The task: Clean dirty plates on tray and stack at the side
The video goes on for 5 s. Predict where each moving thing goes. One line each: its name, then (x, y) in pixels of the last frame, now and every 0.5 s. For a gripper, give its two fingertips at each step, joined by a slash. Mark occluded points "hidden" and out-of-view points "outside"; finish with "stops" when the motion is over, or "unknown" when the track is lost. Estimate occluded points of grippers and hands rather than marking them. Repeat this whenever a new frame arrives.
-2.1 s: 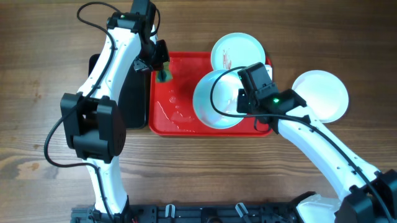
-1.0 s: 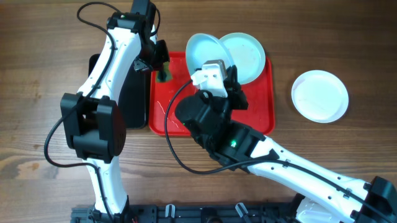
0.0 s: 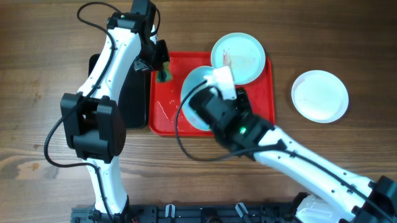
light blue plate: (208, 98) (234, 80) (306, 76) (319, 96) stops
pale mint plate: (238, 58) (238, 58) (238, 58) (238, 58) (238, 58) (238, 58) (238, 58) (226, 75) (214, 92) (209, 99) (207, 98)
robot's right gripper: (231, 88)/(231, 88) (268, 80)/(268, 80) (336, 94)/(336, 94) (345, 110)/(350, 117) (303, 74)/(317, 86) (253, 63)/(267, 70) (247, 76)/(255, 81) (248, 91)/(249, 91) (232, 106)/(242, 109) (222, 71)/(235, 67) (229, 85)/(230, 85)

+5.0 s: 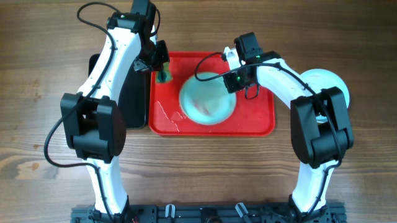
pale mint plate: (207, 98) (207, 91) (207, 84) stops
green and yellow sponge: (164, 73) (164, 73) (167, 74) (179, 77) (187, 83) (201, 85) (206, 81) (194, 74) (192, 74) (191, 74) (194, 77)
robot's left gripper: (161, 68)/(161, 68) (161, 68)/(161, 68) (166, 68)/(166, 68) (180, 69)/(180, 69) (187, 76)/(187, 76) (203, 81)/(203, 81) (215, 79)/(215, 79) (204, 77)/(204, 77) (180, 66)/(194, 63) (182, 71)/(193, 71) (193, 74)/(193, 74)
robot's right gripper: (229, 85)/(230, 85) (230, 93)/(236, 95) (233, 91)/(233, 91) stops

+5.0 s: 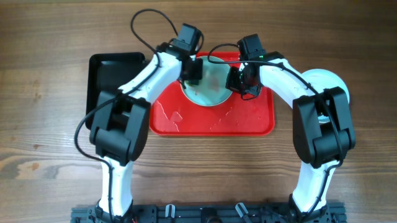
pale mint plate: (207, 81) (207, 81) (206, 79) (204, 84) (201, 88) (203, 86) (205, 79) (202, 81) (200, 84) (202, 82) (204, 76)
green and yellow sponge: (194, 77) (198, 79) (207, 77) (199, 84) (191, 91) (196, 91) (210, 89) (198, 90) (187, 91) (208, 93) (197, 79)
robot's left gripper: (193, 74)/(193, 74) (200, 77)/(200, 77) (206, 75)/(206, 75) (192, 74)/(192, 74) (186, 91)/(186, 91) (189, 93)/(189, 93) (213, 95)/(213, 95) (177, 77)/(177, 77) (187, 94)/(187, 94) (205, 97)/(205, 97) (188, 69)/(188, 69)

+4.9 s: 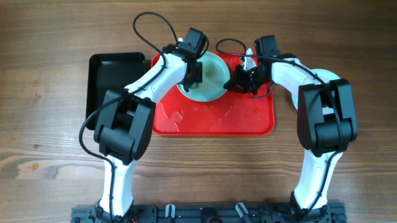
pale mint plate: (203, 76) (205, 77) (203, 81) (201, 85) (201, 82) (202, 79) (206, 75) (225, 69) (241, 63) (245, 56) (247, 50)
green and yellow sponge: (194, 80) (207, 74) (200, 78) (190, 85) (177, 84) (165, 82) (151, 80) (128, 82) (110, 83) (110, 83) (115, 83)
robot's left gripper: (187, 76)/(188, 76) (204, 69)/(204, 69) (207, 70)/(207, 70) (181, 80)/(181, 80) (192, 89)/(192, 89) (162, 69)/(162, 69) (147, 78)/(147, 78) (113, 80)/(113, 80) (104, 79)/(104, 79) (104, 79)/(104, 79) (108, 75)/(108, 75)
robot's right gripper: (226, 88)/(226, 88) (227, 87)/(227, 87) (227, 87)/(227, 87) (226, 88)/(226, 88) (226, 88)/(226, 88) (226, 85)/(226, 86) (226, 84)/(226, 84) (250, 76)/(250, 76) (270, 63)/(270, 63) (263, 57)/(264, 57) (265, 55)/(265, 55)

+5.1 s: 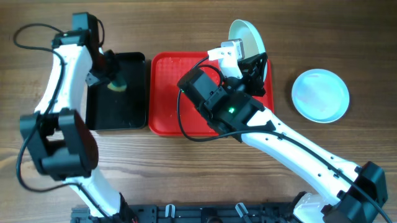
pale mint plate: (247, 50) (246, 51) (238, 57) (238, 68) (298, 64) (307, 77) (316, 91) (320, 96) stops
green and yellow sponge: (117, 83) (118, 94) stops
robot's left gripper: (112, 79)/(112, 79) (106, 94)/(132, 81) (96, 73)/(124, 58) (108, 71)/(137, 58) (128, 67)/(157, 58) stops
robot's right gripper: (265, 55)/(265, 55) (264, 55)/(264, 55) (250, 61)/(250, 61) (265, 63)/(265, 63) (340, 78)/(340, 78) (351, 104)/(351, 104) (344, 109)/(347, 111) (325, 94)/(331, 99) (322, 78)/(357, 88) (323, 97)/(356, 111) (309, 101)/(351, 99)

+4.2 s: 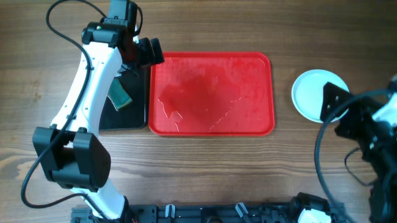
robot's left gripper: (129, 67)/(159, 58) (129, 67)/(159, 58) (129, 67)/(159, 58) (129, 67)/(159, 58) (129, 67)/(159, 58) (129, 67)/(159, 58) (129, 67)/(159, 58) (127, 56)/(158, 48) (91, 73)/(127, 63) (88, 111)/(119, 103) (97, 119)/(127, 114)
robot's right gripper: (326, 87)/(360, 99) (322, 95)/(359, 104) (300, 105)/(338, 103) (278, 114)/(309, 109) (285, 112)/(317, 113) stops

